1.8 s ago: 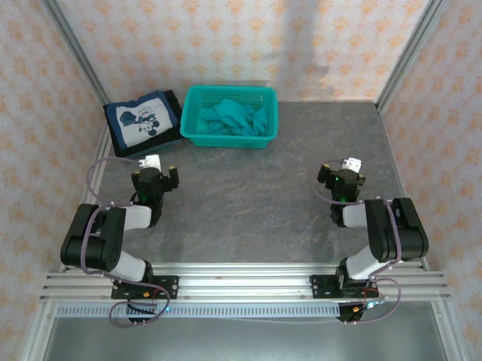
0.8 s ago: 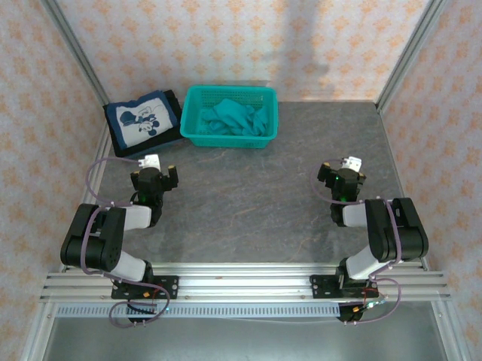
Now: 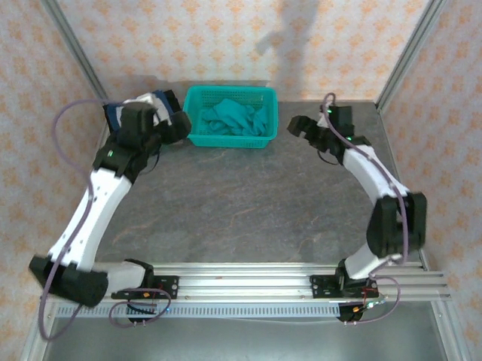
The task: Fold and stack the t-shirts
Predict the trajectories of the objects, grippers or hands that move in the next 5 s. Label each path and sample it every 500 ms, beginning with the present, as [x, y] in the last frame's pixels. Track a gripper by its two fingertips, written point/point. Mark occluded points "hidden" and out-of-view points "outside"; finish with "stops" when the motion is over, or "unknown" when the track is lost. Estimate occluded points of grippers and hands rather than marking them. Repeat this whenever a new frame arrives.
teal plastic basket: [230, 116] [230, 116] [230, 116] [239, 137] [246, 155] [268, 149] [322, 133] [363, 127] [368, 123] stops
teal t-shirt: [235, 120] [235, 120] [235, 120] [245, 142] [254, 162] [248, 135] [241, 124] [251, 179] stops
robot's left gripper: [155, 129]/[183, 119] [194, 121]/[220, 113] [212, 123]/[238, 118] [212, 129]/[237, 126] [230, 158]/[254, 160] [248, 147]/[251, 147] [206, 87]/[209, 86] [240, 168]/[262, 168] [182, 145]/[210, 136] [206, 182]/[224, 175] [228, 186]/[240, 182]
robot's right gripper: [291, 126]/[309, 137] [270, 133]/[281, 142] [269, 131]/[275, 137] [282, 156]/[284, 157] [288, 180]/[290, 182] [294, 176]/[295, 178] [339, 169]/[339, 171] [355, 165]/[354, 167] [342, 147]/[341, 171] [279, 178]/[295, 191] [249, 217]/[265, 215]

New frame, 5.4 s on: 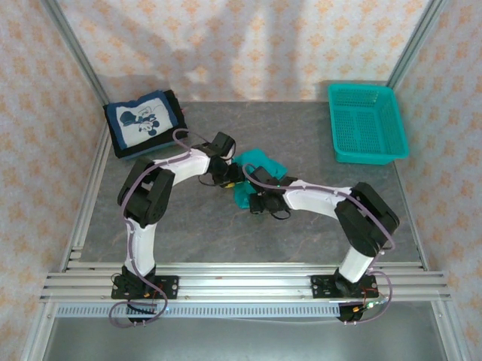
teal t-shirt: [255, 178] [254, 168] [263, 167] [275, 167] [286, 168] [291, 165] [289, 164] [281, 159] [272, 154] [269, 133] [268, 114]
robot's left gripper: [235, 183]/[242, 181] [232, 173]/[232, 173] [224, 128]/[232, 125] [249, 178]/[262, 176] [260, 184]/[274, 181] [271, 186]/[279, 185] [264, 186]/[264, 186] [258, 164]/[258, 164] [243, 152]/[243, 152] [205, 69]/[205, 69] [218, 41]/[218, 41]
robot's right gripper: [255, 207]/[263, 206] [267, 179]/[267, 179] [282, 130]/[282, 130] [284, 149]/[284, 149] [284, 160]/[284, 160] [278, 152]/[284, 159] [306, 156]/[319, 167] [303, 170]/[313, 178] [303, 165]/[303, 165] [327, 86]/[327, 86] [343, 48]/[343, 48]

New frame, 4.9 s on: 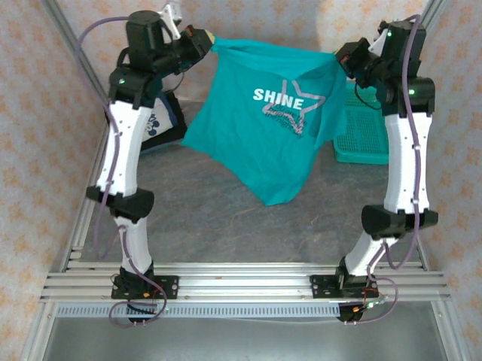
teal t-shirt: [267, 113] [273, 120] [230, 160] [218, 170] [218, 170] [217, 168] [216, 167] [215, 166] [215, 167] [215, 169] [209, 164]
robot's left gripper: [209, 38]/[209, 38] [214, 54]/[214, 54] [148, 120]/[159, 113] [160, 155]/[185, 145] [229, 225]/[248, 218] [255, 234]/[272, 232] [253, 235]/[259, 235] [215, 219]/[215, 219] [193, 202]/[193, 202] [192, 196]/[192, 196] [174, 175]/[174, 175]
robot's right gripper: [338, 53]/[338, 53] [325, 71]/[325, 71] [202, 179]/[205, 183] [216, 139]/[229, 154] [281, 136]/[297, 147] [286, 147]/[301, 158] [289, 145]/[304, 156] [293, 149]/[304, 159] [287, 179]/[294, 184] [288, 189]/[295, 195] [301, 169]/[301, 169]

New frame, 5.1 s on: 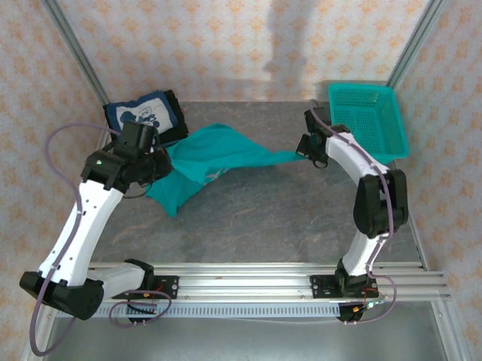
teal t-shirt: [208, 162] [218, 174] [222, 184] [222, 184] [222, 184] [222, 183] [229, 168] [238, 149] [247, 131] [239, 83] [249, 116]
robot's left gripper: [166, 167]/[166, 167] [150, 191]/[150, 191] [156, 230]/[156, 230] [158, 229]/[158, 229] [158, 228]/[158, 228] [157, 227]/[157, 227] [149, 131]/[149, 131] [121, 42]/[121, 42] [165, 35]/[165, 35] [155, 9]/[155, 9] [180, 88]/[180, 88]
robot's right gripper: [309, 155]/[309, 155] [319, 173]/[319, 173] [310, 192]/[327, 198] [295, 188]/[304, 196] [294, 199]/[302, 204] [300, 197]/[300, 197] [322, 120]/[322, 120] [369, 68]/[369, 68] [359, 73]/[359, 73] [355, 50]/[355, 50] [347, 118]/[347, 118]

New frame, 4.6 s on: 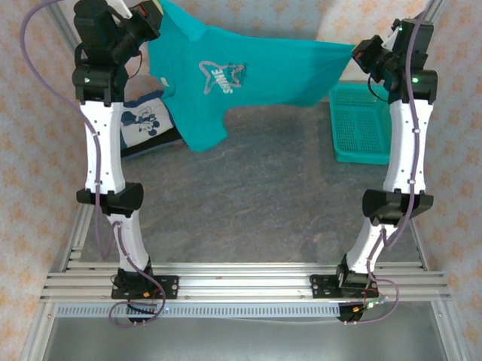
teal t-shirt: [237, 72] [252, 127] [249, 152] [246, 177] [245, 191] [245, 188] [246, 186] [246, 184] [246, 184] [244, 186] [242, 187]
robot's left gripper: [154, 4]/[154, 4] [177, 130]/[177, 130] [142, 232]/[162, 210] [148, 218]/[172, 200] [146, 229]/[168, 209] [144, 230]/[165, 209] [146, 233]/[167, 212] [162, 253]/[180, 239] [171, 257]/[180, 250] [174, 254]/[174, 254] [174, 254]/[174, 254]
robot's right gripper: [356, 50]/[356, 50] [342, 147]/[342, 147] [332, 207]/[346, 225] [321, 196]/[334, 209] [319, 200]/[326, 207] [321, 198]/[328, 203] [321, 176]/[331, 183] [323, 187]/[338, 199] [327, 212]/[341, 224] [323, 224]/[334, 236] [322, 230]/[331, 241]

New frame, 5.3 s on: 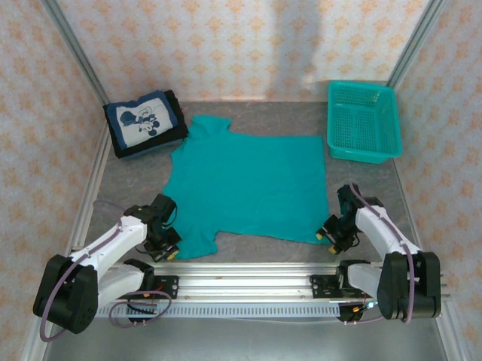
teal t-shirt: [242, 187] [243, 184] [244, 181] [245, 175] [245, 171] stops
robot's left gripper: [174, 254]/[174, 254] [182, 238]/[182, 238] [174, 217]/[174, 217] [174, 202]/[174, 202] [174, 189]/[174, 189] [173, 184]/[173, 184] [175, 181]/[175, 181] [177, 180]/[177, 180] [178, 177]/[178, 177] [179, 174]/[179, 174] [179, 169]/[181, 169]
robot's right gripper: [321, 239]/[329, 248] [326, 235]/[326, 235] [330, 218]/[330, 218] [329, 207]/[329, 207] [327, 202]/[327, 202] [328, 198]/[328, 198] [327, 194]/[327, 194] [326, 180]/[332, 185] [321, 185]/[328, 192] [318, 181]/[324, 188] [319, 165]/[329, 176]

